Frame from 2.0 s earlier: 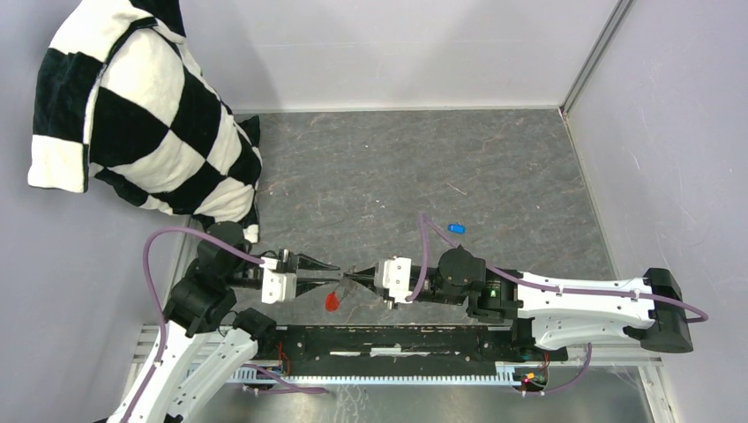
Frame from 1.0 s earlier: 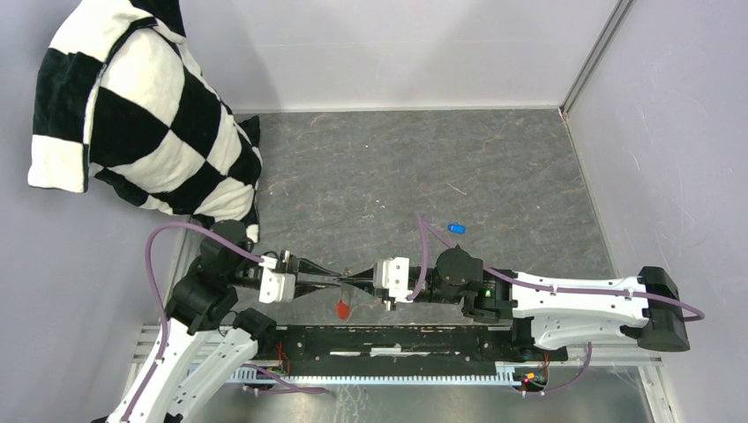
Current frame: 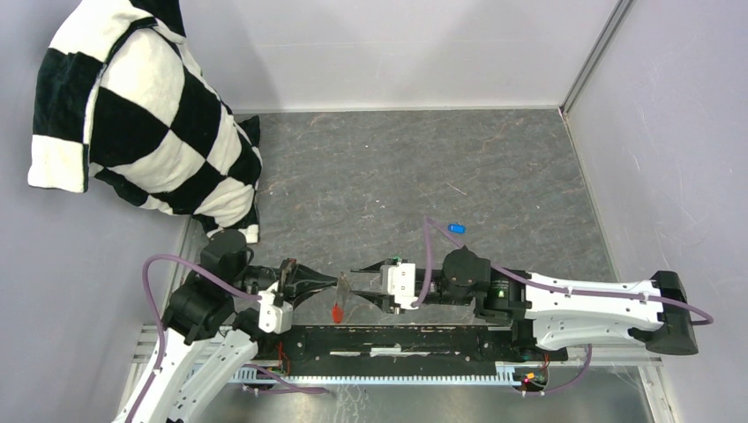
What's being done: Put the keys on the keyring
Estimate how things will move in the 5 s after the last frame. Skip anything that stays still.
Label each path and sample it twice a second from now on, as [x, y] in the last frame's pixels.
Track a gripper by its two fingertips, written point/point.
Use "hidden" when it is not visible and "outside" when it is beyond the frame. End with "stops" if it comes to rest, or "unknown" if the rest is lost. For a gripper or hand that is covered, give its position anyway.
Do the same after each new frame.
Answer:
metal keyring: [342, 283] [346, 281] [348, 277] [347, 265] [347, 260] [350, 257] [353, 260] [356, 268] stops
red-tagged key: [338, 310] [342, 306] [344, 302] [344, 291] [347, 285] [353, 282] [352, 286] [353, 294] stops
robot's left gripper: [338, 282]/[338, 282] [340, 276]/[340, 276] [342, 275]/[342, 275] [344, 263]/[344, 263] [343, 259]/[343, 259] [347, 254]/[347, 254] [351, 259]/[351, 259] [353, 266]/[353, 266] [354, 268]/[354, 268] [352, 264]/[351, 273] [349, 270]/[349, 272]
robot's right gripper: [349, 291]/[350, 273] [346, 286]/[347, 274] [347, 279]/[348, 264] [394, 255]/[410, 240] [392, 276]/[406, 268] [383, 263]/[398, 253] [374, 260]/[381, 237] [358, 274]/[358, 251] [353, 270]/[353, 260] stops

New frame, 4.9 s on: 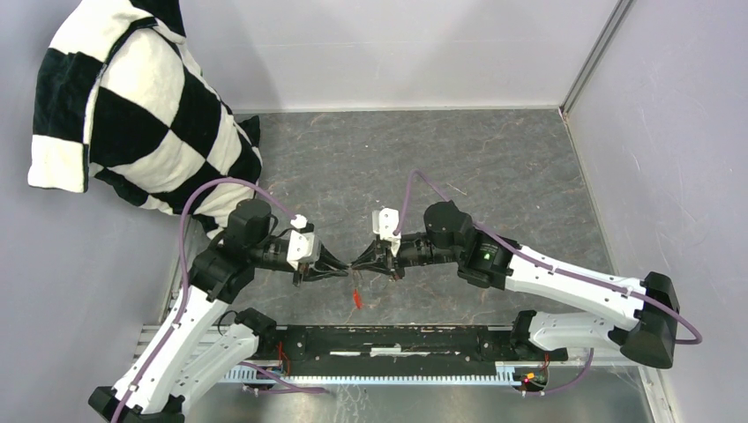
robot's right gripper: [352, 265]/[352, 265] [350, 268]/[350, 268] [348, 269]/[348, 269] [348, 270]/[348, 270] [362, 258]/[375, 222] [393, 276]/[415, 261] [377, 274]/[395, 266] [376, 277]/[388, 272] [384, 277]/[396, 272] [388, 272]/[399, 268] [391, 269]/[398, 267]

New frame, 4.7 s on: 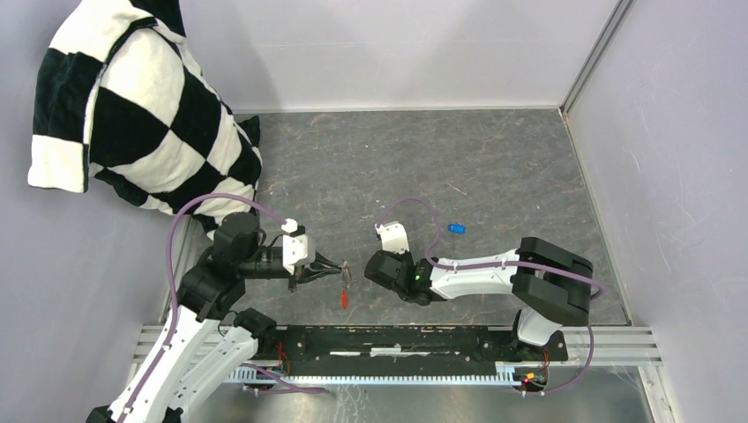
green-tagged key: hidden hidden hidden [383, 278] [367, 284] [351, 291] [345, 293] [341, 294] [342, 292] [345, 287] [351, 276]
robot's right gripper: [390, 270]/[400, 267] [392, 269]/[396, 267] [397, 269]/[397, 269] [386, 278]/[386, 278] [361, 289]/[361, 289] [353, 290]/[353, 290] [343, 289]/[343, 289] [336, 290]/[336, 290] [338, 282]/[338, 282] [342, 280]/[342, 280] [349, 267]/[349, 267]

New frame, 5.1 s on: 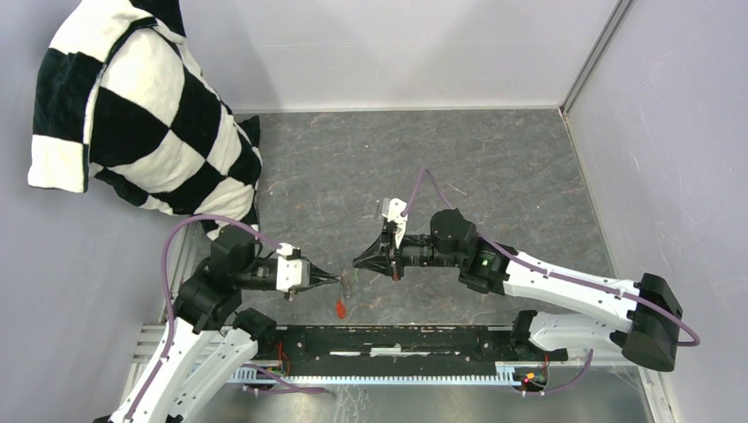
green-tagged key: [355, 270] [390, 285] [400, 287] stops
robot's right gripper: [354, 261]/[354, 261] [391, 275]/[391, 275] [389, 276]/[393, 271] [386, 272]/[394, 261] [394, 276]/[400, 268] [394, 282]/[397, 275] [390, 274]/[393, 267] [392, 279]/[394, 273] [393, 284]/[396, 273] [399, 278]/[397, 263] [397, 287]/[394, 276]

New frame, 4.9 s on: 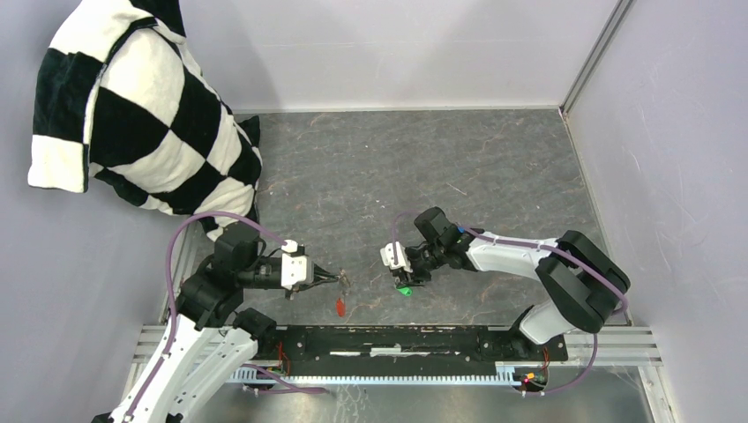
metal keyring: [344, 279] [344, 277] [344, 277] [343, 276] [342, 270] [341, 265] stops
red-tagged key: [340, 304] [340, 301] [340, 301] [340, 299] [341, 294] [341, 288] stops
green-tagged key: [403, 290] [403, 290] [402, 290] [397, 287] [378, 280] [358, 274] [342, 269] stops
robot's left gripper: [338, 278]/[338, 278] [338, 275]/[338, 275] [338, 275]/[338, 275] [337, 274]/[337, 274] [336, 266]/[336, 266] stops
robot's right gripper: [397, 287]/[394, 276] [396, 289]/[393, 280] [393, 286]/[393, 285] [389, 281]/[389, 281] [372, 283]/[372, 283] [347, 268]/[347, 268] [342, 264]/[342, 264] [340, 264]/[340, 264] [339, 258]/[339, 258] stops

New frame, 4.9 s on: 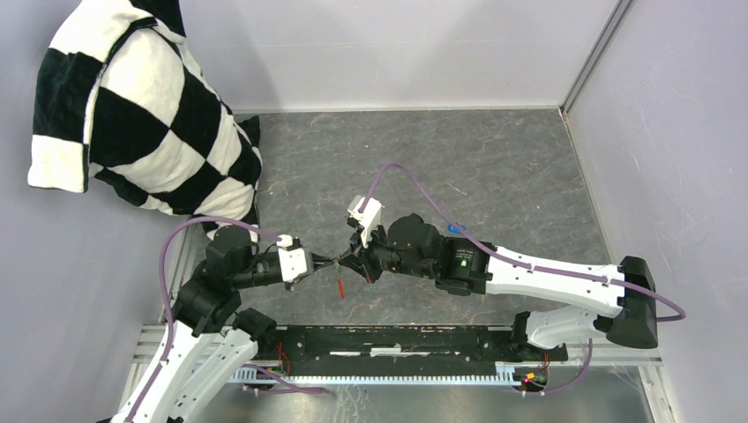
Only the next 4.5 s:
green-tagged key: [338, 269] [338, 270] [340, 271] [345, 270] [345, 275] [347, 277] [347, 279] [347, 279] [348, 277] [352, 276]
robot's left gripper: [334, 261]/[334, 261] [334, 262]/[334, 262] [334, 262]/[334, 262] [337, 263]/[337, 263] [341, 267]/[341, 267] [341, 267]/[341, 267] [341, 267]/[341, 267] [341, 267]/[341, 267] [341, 268]/[341, 268] [341, 264]/[341, 276]
robot's right gripper: [340, 257]/[340, 257] [342, 256]/[342, 256] [344, 256]/[344, 256] [345, 258]/[347, 255] [349, 267]/[355, 245] [351, 269]/[353, 245] [342, 266]/[341, 252] [342, 269]/[341, 257] [340, 263]/[340, 263] [344, 261]/[344, 261]

